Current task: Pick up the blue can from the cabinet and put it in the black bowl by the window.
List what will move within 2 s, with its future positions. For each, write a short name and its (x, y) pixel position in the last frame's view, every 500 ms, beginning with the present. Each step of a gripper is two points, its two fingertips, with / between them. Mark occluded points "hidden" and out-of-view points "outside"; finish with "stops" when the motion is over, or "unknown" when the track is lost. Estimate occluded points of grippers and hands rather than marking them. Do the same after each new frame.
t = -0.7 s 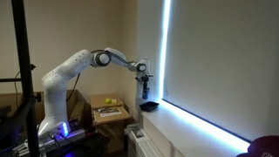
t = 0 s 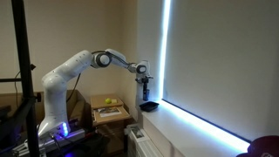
blue can: (146, 95) (148, 99) (149, 101) (149, 102) (149, 104)
gripper: (145, 94)/(146, 92) (147, 97)/(148, 95) (147, 100)/(148, 98) (148, 103)/(149, 102) (147, 101)/(149, 99)

